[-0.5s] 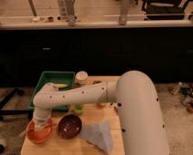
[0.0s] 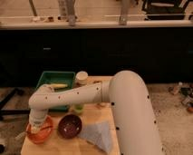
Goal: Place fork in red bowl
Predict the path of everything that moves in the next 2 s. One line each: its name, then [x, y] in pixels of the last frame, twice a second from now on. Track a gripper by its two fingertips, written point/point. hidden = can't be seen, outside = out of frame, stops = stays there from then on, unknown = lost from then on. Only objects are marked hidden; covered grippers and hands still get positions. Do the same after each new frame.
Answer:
robot's right gripper: [32, 132]/[32, 131] [31, 133]/[31, 130] [31, 133]/[31, 130] [31, 134]/[32, 130] [31, 141]/[32, 123]

